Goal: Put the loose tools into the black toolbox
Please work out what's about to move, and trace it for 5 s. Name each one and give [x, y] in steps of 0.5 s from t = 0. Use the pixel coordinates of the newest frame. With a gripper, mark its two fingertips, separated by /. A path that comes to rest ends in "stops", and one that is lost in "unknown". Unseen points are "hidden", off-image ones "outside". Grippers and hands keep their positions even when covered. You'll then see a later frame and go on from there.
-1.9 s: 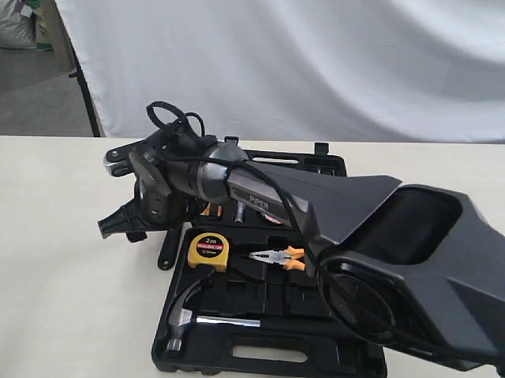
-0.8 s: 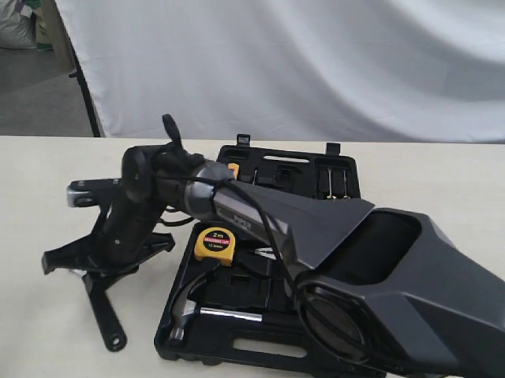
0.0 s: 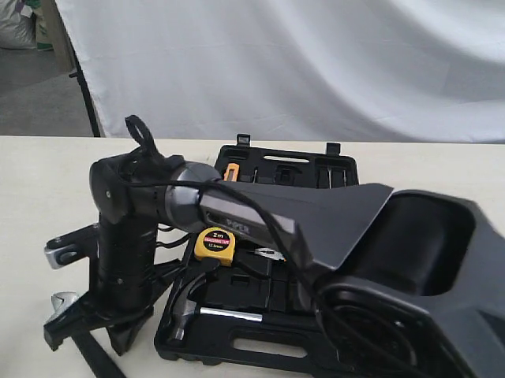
adjustable wrench with black handle: [84, 346] [84, 346] [84, 346] [89, 351] [106, 371] [107, 372] [109, 372] [113, 374] [121, 376] [137, 376] [145, 347]
robot's right gripper: [114, 349]/[114, 349] [131, 346]/[132, 346] [53, 344]/[98, 305] [56, 336]/[75, 320] [90, 358]/[90, 358] [64, 364]/[111, 326] [35, 376]/[85, 339] [45, 376]/[82, 344] outside/[88, 357] [75, 376]/[115, 336] [74, 337]/[117, 297]

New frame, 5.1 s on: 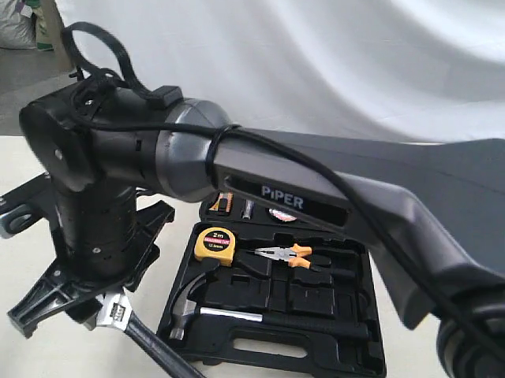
adjustable wrench with black handle: [146, 340] [267, 314] [295, 292] [295, 291] [291, 292] [292, 289] [292, 288] [290, 288] stops
robot's right gripper: [82, 324]/[124, 287] [205, 285]/[240, 264] [236, 288]/[257, 259] [233, 291]/[251, 262] [228, 293]/[247, 264] [232, 289]/[251, 260] [236, 285]/[258, 254] [249, 250]/[249, 250] [255, 246]/[255, 246] [289, 252]/[289, 252] [284, 250]/[284, 250]

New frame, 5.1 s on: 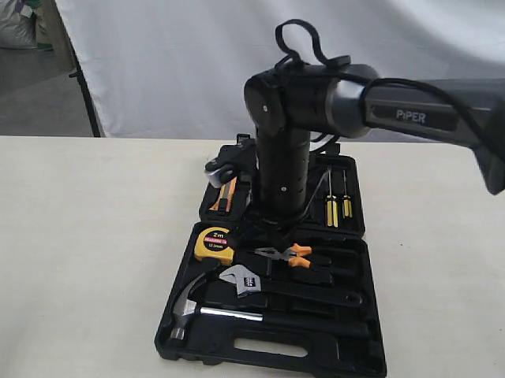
robot's right gripper: [280, 245]/[280, 245] [290, 260]/[290, 260] [300, 294]/[300, 294] [276, 301]/[276, 301] [288, 290]/[288, 290] [276, 282]/[276, 282] [277, 292]/[277, 292] [277, 292]/[277, 292] [277, 292]/[277, 292] [277, 291]/[277, 291] [276, 287]/[276, 287]

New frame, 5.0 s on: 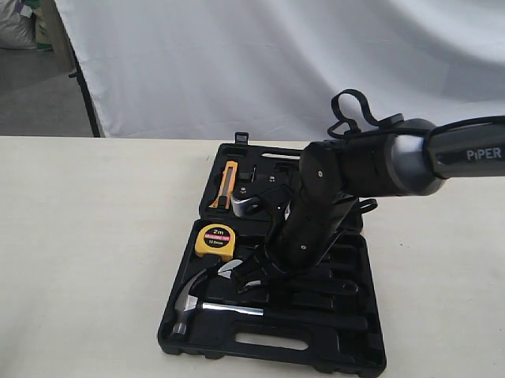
robot's right gripper: [276, 287]/[276, 287] [274, 280]/[274, 280] [275, 286]/[275, 286] [275, 287]/[275, 287] [276, 289]/[276, 289] [283, 286]/[283, 286] [284, 280]/[284, 280] [279, 244]/[279, 244] [284, 280]/[284, 280] [278, 238]/[278, 238] [306, 211]/[306, 211]

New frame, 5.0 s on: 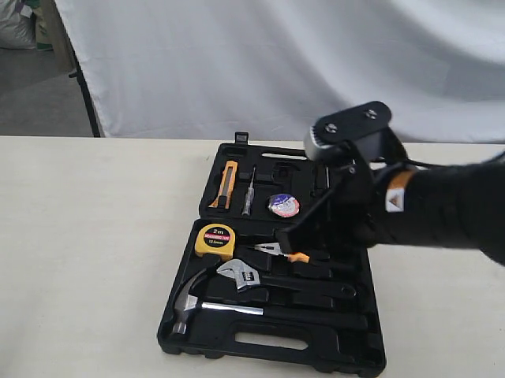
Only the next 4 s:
robot's right gripper: [306, 211]/[306, 211] [384, 152]/[384, 152] [432, 222]/[432, 222] [446, 329]/[446, 329] outside outside stops

